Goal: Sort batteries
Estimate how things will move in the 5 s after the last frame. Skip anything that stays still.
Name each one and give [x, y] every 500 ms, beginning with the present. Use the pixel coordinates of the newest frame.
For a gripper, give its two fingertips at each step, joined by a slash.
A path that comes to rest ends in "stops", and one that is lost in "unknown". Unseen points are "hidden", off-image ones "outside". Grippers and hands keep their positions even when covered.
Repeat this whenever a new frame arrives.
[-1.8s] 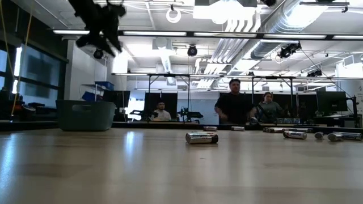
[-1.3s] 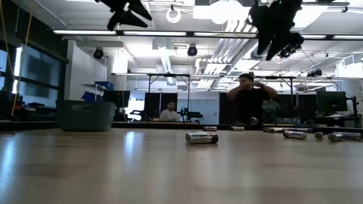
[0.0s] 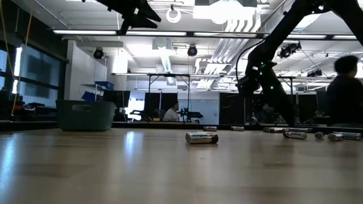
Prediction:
robot's right gripper: [293, 126]/[293, 125] [289, 127]/[290, 127] [275, 117]/[282, 116] [266, 120]/[275, 120] [263, 119]/[264, 120] [266, 123]/[270, 123] [257, 106]/[262, 107] [287, 47]/[300, 60] outside outside outside

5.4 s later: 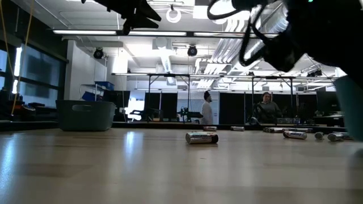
teal plastic basket: [355, 108] [328, 91] [346, 107] [356, 115] [359, 114] stops
silver and black battery: [348, 136] [348, 136] hidden [348, 136] [348, 136] [348, 136] [348, 136] [348, 136] [320, 118] [277, 33] hidden
robot's left gripper: [159, 27]/[161, 21] [160, 24]/[162, 17] [160, 24]/[162, 18] [160, 23]/[162, 17] stops
robot's right gripper: outside [287, 84]/[287, 84] [331, 102]/[331, 102] outside [362, 107]/outside [326, 46]/[352, 50] [330, 113]/[345, 111] [339, 137]/[351, 136] [316, 117]/[318, 117] [278, 30]/[279, 31] outside

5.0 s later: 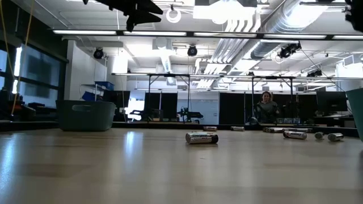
robot's right gripper: outside outside outside outside [303, 49]/[313, 55] [282, 103]/[299, 107] [286, 136]/[297, 137] [262, 116]/[264, 116] outside outside outside

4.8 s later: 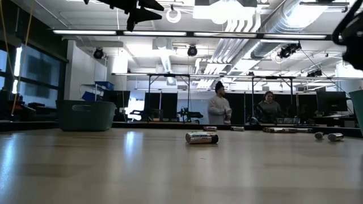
silver and black battery: [319, 135] [319, 135] [319, 135] [319, 135] [319, 135] [319, 135] [313, 135] [299, 133] [284, 95] [275, 41] hidden
robot's right gripper: outside outside outside [336, 34]/[353, 43] [296, 62]/[312, 68] [293, 97]/[312, 98] [306, 130]/[329, 131] [307, 140]/[318, 141] [267, 101]/[269, 102] [331, 17]/[332, 19] outside

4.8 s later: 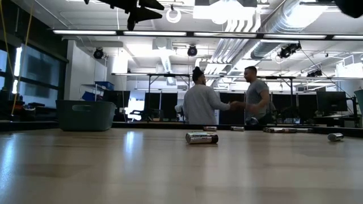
silver and black battery: [335, 137] [335, 137] [335, 137] [335, 137] [335, 137] [335, 137] [335, 137] [316, 136] [289, 122] [276, 31] hidden
robot's right gripper: outside outside outside outside [340, 39]/[353, 45] [324, 100]/[350, 104] [313, 126]/[340, 132] [314, 142]/[328, 145] [291, 124]/[293, 124] [309, 26]/[309, 27] outside

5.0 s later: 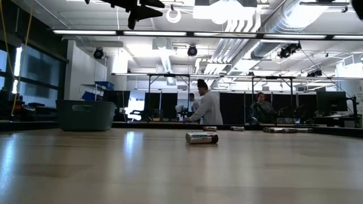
silver and black battery: [210, 129] [210, 129] [210, 129] [210, 129] [210, 129] [210, 129] [210, 129] [210, 129] [211, 101] [247, 47] [322, 28]
robot's right gripper: outside outside outside outside [288, 34]/[294, 41] [220, 77]/[229, 84] [200, 122]/[210, 124] [209, 133]/[215, 134] [207, 109]/[208, 109] [252, 34]/[252, 35] outside

